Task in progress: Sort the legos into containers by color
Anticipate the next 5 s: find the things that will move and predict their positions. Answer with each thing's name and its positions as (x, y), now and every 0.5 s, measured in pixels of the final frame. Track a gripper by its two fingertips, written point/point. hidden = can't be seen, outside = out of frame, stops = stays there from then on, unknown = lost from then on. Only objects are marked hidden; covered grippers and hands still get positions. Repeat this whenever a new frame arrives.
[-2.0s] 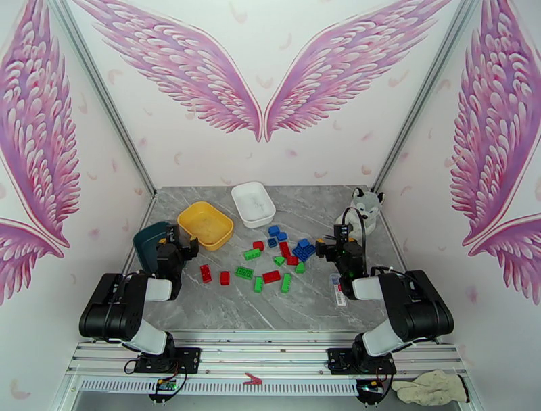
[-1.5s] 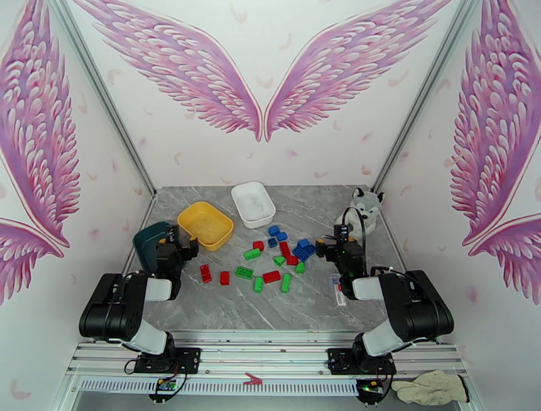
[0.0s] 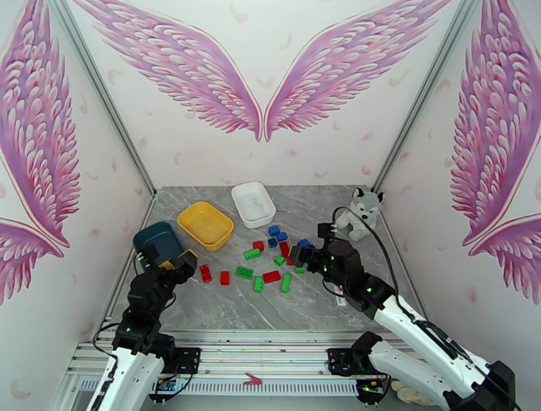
long green lego brick: (286, 283) (286, 283) hidden hidden hidden hidden (249, 216) stops
left gripper: (164, 266)/(192, 252) (197, 276)/(227, 273) (199, 274)/(227, 271) (200, 270)/(227, 267) (200, 249)/(227, 244) (201, 227)/(227, 221) (205, 228)/(232, 224) (205, 246)/(232, 243) (201, 249)/(229, 244) stops
right gripper: (292, 252)/(321, 250) (281, 285)/(301, 283) (278, 287)/(295, 286) (279, 279)/(288, 278) (266, 243)/(275, 241) (254, 206)/(262, 204) (250, 207)/(267, 205) (254, 242)/(272, 239) (249, 285)/(268, 282) (251, 287)/(267, 284) (252, 289)/(265, 286)

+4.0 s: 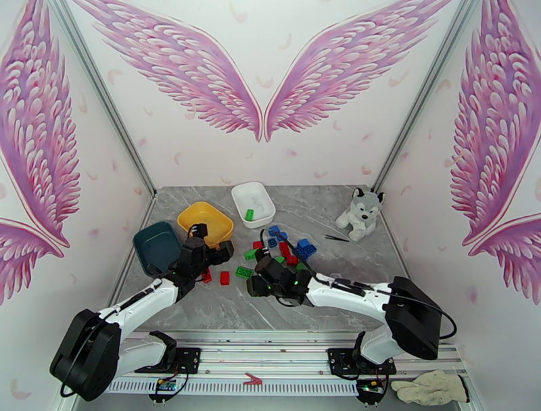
left gripper: (201, 249)/(229, 244) (200, 249)/(228, 244) (200, 249)/(227, 244) (203, 243)/(230, 237) (208, 226)/(235, 220) (207, 222)/(234, 216) (209, 229)/(236, 224) (221, 240)/(248, 238) (228, 250)/(255, 251) stops
right gripper: (249, 285)/(268, 282) (251, 287)/(267, 284) (252, 289)/(265, 286) (256, 272)/(265, 270) (259, 234)/(268, 232) (254, 203)/(262, 201) (254, 208)/(271, 206) (277, 232)/(296, 230) (293, 263)/(311, 262) (293, 269)/(309, 268) (291, 268)/(303, 267)

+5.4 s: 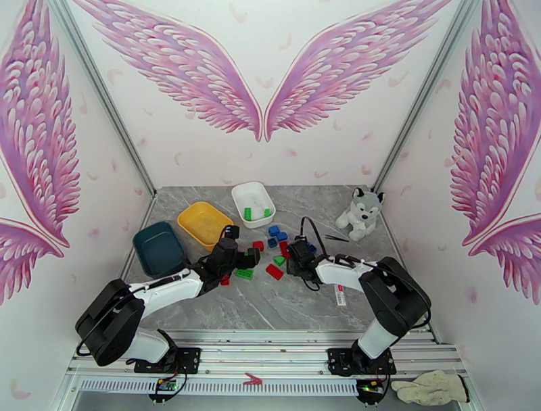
wide green lego brick: (244, 272) (244, 272) (244, 272) (244, 272) (244, 272) (244, 272) (244, 272) (244, 272) (250, 262) (255, 252) (260, 242)
left gripper: (232, 252)/(257, 253) (236, 252)/(261, 254) (226, 232)/(253, 229) (213, 232)/(240, 227) (208, 241)/(236, 238) (205, 246)/(233, 242) (194, 252)/(221, 243) (192, 253)/(218, 243) (198, 247)/(225, 238) (205, 242)/(231, 234) (211, 237)/(238, 230)
right gripper: (290, 266)/(298, 266) (292, 264)/(300, 263) (271, 232)/(280, 231) (253, 203)/(262, 202) (253, 205)/(269, 203) (253, 234)/(270, 232) (241, 276)/(254, 265) (242, 282)/(250, 267) (247, 269)/(255, 257) (252, 256)/(260, 247) (258, 244)/(265, 237)

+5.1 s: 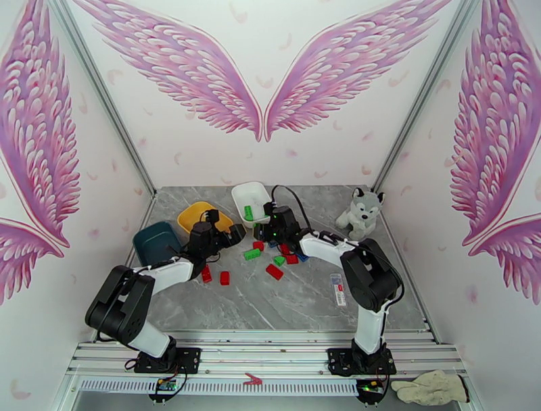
wide green lego brick: (259, 232) (254, 204) (243, 207) stops
long green lego brick: (252, 254) (252, 254) (252, 254) (252, 254) hidden hidden hidden hidden hidden hidden (262, 216)
left gripper: (215, 233)/(242, 227) (214, 223)/(241, 216) (213, 231)/(240, 226) (205, 238)/(232, 232) (199, 248)/(227, 242) (199, 252)/(226, 246) (201, 254)/(227, 248) (206, 248)/(232, 243) (216, 233)/(243, 228) stops
right gripper: (256, 234)/(263, 227) (251, 205)/(258, 200) (249, 205)/(264, 202) (251, 229)/(267, 225) (243, 252)/(260, 246) (242, 259)/(255, 251) (245, 259)/(253, 251) (249, 254)/(255, 246) (258, 239)/(264, 233) (253, 205)/(260, 200) (250, 201)/(265, 199)

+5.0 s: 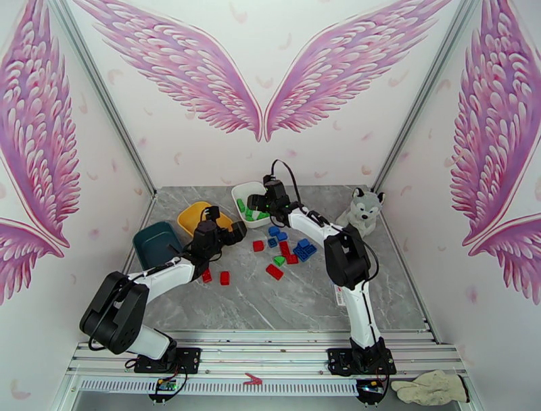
left gripper: (216, 229)/(243, 224) (224, 236)/(251, 233) (236, 244)/(262, 244) (253, 249)/(274, 256) (265, 252)/(283, 262) (271, 253)/(286, 263) (273, 254)/(287, 263) (274, 255)/(287, 264) (275, 257)/(285, 265) (276, 259)/(283, 266) (269, 248)/(277, 254)
right gripper: (250, 201)/(265, 199) (270, 222)/(287, 220) (285, 260)/(303, 257) (298, 265)/(317, 263) (299, 268)/(318, 266) (300, 269)/(320, 267) (301, 269)/(320, 267) (301, 269)/(320, 267) (301, 269)/(320, 268) (300, 269)/(320, 268) (292, 264)/(311, 262)

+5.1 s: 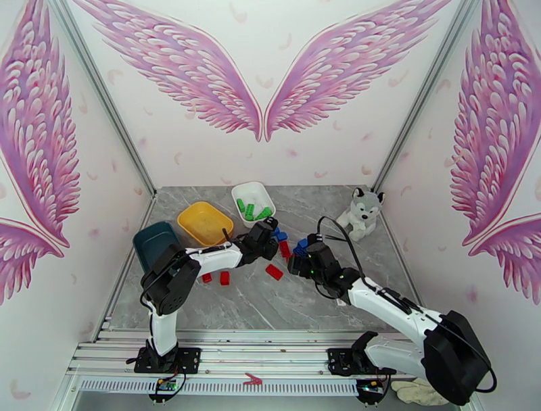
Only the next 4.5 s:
red lego brick: (275, 271) (275, 271) (275, 271) (275, 271) (275, 271) hidden hidden (247, 250) (225, 234) (210, 236)
left gripper: (268, 245)/(276, 251) (259, 216)/(267, 219) (244, 195)/(263, 196) (230, 218)/(253, 217) (216, 240)/(243, 238) (207, 244)/(234, 239) (200, 244)/(226, 236) (193, 240)/(218, 230) (184, 238)/(208, 228) (186, 244)/(211, 235)
right gripper: (290, 262)/(309, 260) (286, 258)/(305, 256) (285, 259)/(304, 257) (276, 271)/(293, 264) (268, 282)/(282, 271) (270, 279)/(279, 269) (263, 270)/(270, 262) (245, 253)/(252, 245) (224, 231)/(234, 227) (219, 224)/(232, 220)

